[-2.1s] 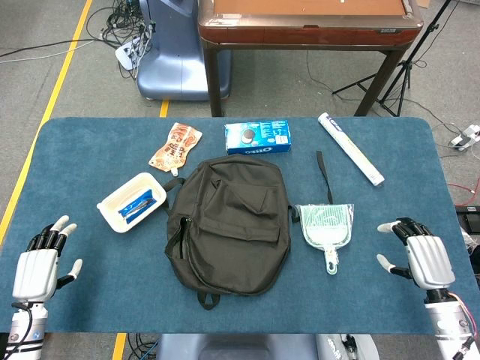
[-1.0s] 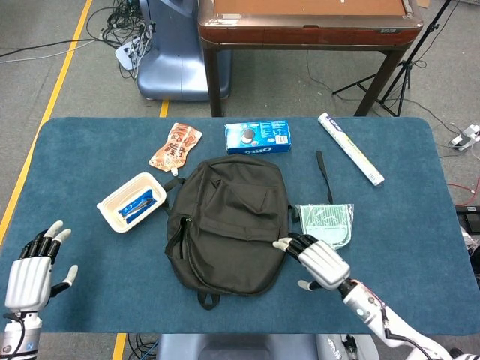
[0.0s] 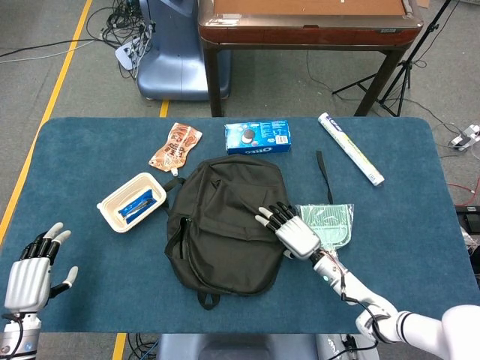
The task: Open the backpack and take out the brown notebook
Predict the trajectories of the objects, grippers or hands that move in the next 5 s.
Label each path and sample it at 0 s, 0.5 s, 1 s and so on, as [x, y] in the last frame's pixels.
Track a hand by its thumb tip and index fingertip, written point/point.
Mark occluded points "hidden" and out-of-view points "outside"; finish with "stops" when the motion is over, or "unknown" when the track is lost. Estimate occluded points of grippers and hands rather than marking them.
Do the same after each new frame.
left hand: [76, 268]/[70, 232] [75, 268]/[69, 233] [77, 268]/[71, 233] [77, 268]/[71, 233] [78, 265]/[73, 231] [103, 254]/[105, 225] [157, 257]/[164, 244] [179, 255]/[192, 244] [191, 254]/[212, 242] [199, 253]/[223, 240] [208, 253]/[234, 240]
right hand: [285, 254]/[256, 218] [271, 264]/[239, 232] [266, 283]/[228, 250] [259, 291]/[218, 258] [249, 277]/[234, 264] [253, 240]/[242, 220] [269, 217]/[261, 193] [276, 213]/[269, 189] [277, 207]/[270, 183] [274, 207]/[266, 182] [272, 206]/[264, 180]

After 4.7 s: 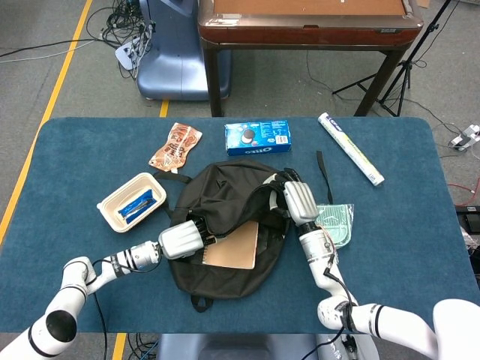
black backpack: [231, 228] [234, 227] [238, 225] [240, 224] [241, 223] [241, 223] [241, 224] [241, 226] [232, 229] stops
brown spiral notebook: [232, 235] [237, 233] [245, 231] [248, 229] [250, 228] [252, 228] [242, 235] [227, 245] [194, 243] [167, 235] [173, 222]
left hand: [203, 253]/[227, 239] [211, 253]/[238, 240] [217, 254]/[245, 236] [222, 250]/[246, 232] [227, 245]/[240, 233] [231, 242]/[241, 235] [214, 248]/[228, 234] [193, 254]/[213, 233] [164, 242]/[177, 216] [148, 218]/[160, 196] [156, 204]/[165, 184]
right hand: [272, 208]/[264, 183] [271, 205]/[264, 179] [272, 203]/[265, 177] [272, 203]/[266, 177] [272, 203]/[266, 177] [275, 201]/[269, 175] [277, 201]/[270, 175] [279, 202]/[271, 177] [276, 214]/[266, 191] [273, 248]/[256, 218] [292, 260]/[275, 213]

